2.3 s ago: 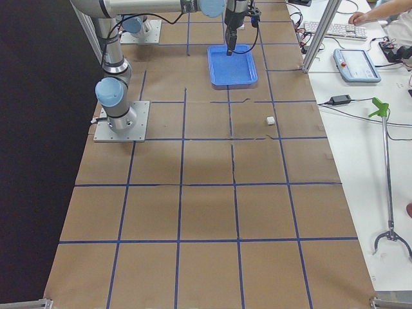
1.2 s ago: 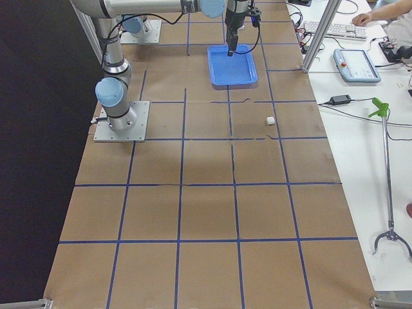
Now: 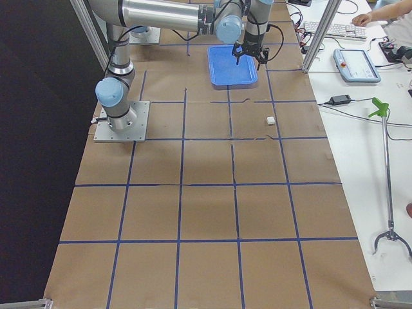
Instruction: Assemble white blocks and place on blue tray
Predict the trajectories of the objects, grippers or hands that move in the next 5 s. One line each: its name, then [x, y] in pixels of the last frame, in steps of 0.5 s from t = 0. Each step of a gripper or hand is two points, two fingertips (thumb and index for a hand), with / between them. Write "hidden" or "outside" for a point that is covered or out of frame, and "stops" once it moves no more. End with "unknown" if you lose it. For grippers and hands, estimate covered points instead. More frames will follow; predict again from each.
white block: hidden [241, 27] [241, 27] [241, 27] [241, 27] [241, 28] [240, 34] [239, 41] [235, 49] [230, 57] hidden
robot's left gripper: [239, 7]/[240, 16] [239, 21]/[239, 29] [240, 21]/[240, 29] [240, 20]/[240, 28] [240, 22]/[240, 28] [241, 24]/[241, 27] [244, 28]/[243, 31] [239, 39]/[236, 42] [236, 47]/[231, 48] [233, 56]/[227, 56] [231, 62]/[224, 62]
robot's right gripper: [239, 65]/[257, 70] [257, 84]/[276, 84] [273, 95]/[292, 93] [273, 108]/[291, 106] [268, 116]/[285, 114] [260, 119]/[276, 117] [260, 119]/[275, 118] [265, 118]/[271, 117] [268, 112]/[274, 111] [265, 98]/[272, 98] [252, 87]/[259, 87]

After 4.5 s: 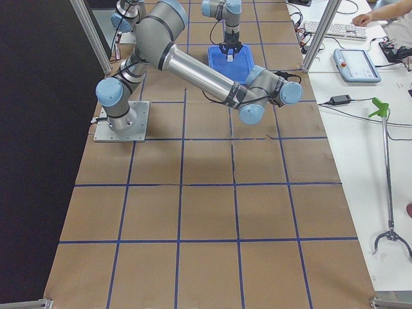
robot's left gripper: [232, 57]/[227, 57] [231, 62]/[224, 62] [236, 57]/[222, 57] [235, 31]/[220, 32] [224, 2]/[209, 4] outside outside outside stops
robot's right gripper: [264, 97]/[271, 97] [251, 86]/[258, 86] [244, 83]/[251, 83] [240, 81]/[247, 81] [236, 71]/[242, 71] [232, 60]/[238, 60] [230, 64]/[236, 64] [227, 67]/[233, 67] [226, 66]/[231, 67] stops

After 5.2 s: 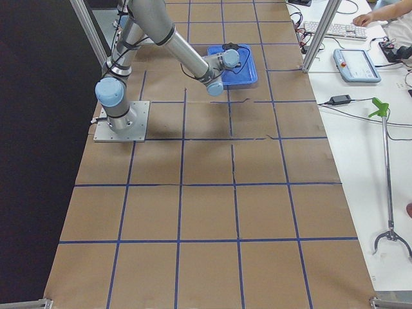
human hand: [358, 25]/[353, 23] [360, 23]/[355, 22] [361, 22]/[357, 21] [362, 23]/[358, 22] stops
robot's right gripper: [224, 65]/[230, 66] [225, 66]/[230, 66] [225, 66]/[230, 67] [224, 66]/[230, 67] [223, 66]/[231, 66] [225, 65]/[233, 66] [226, 63]/[235, 65] [230, 55]/[244, 60] [236, 51]/[250, 59] [237, 50]/[249, 60] [230, 49]/[239, 61]

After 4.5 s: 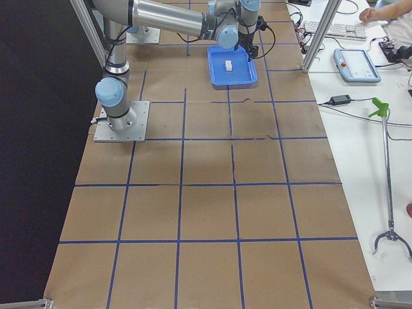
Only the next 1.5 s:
robot's right gripper: [236, 50]/[249, 60] [230, 49]/[238, 61] [221, 42]/[224, 55] [218, 40]/[220, 54]

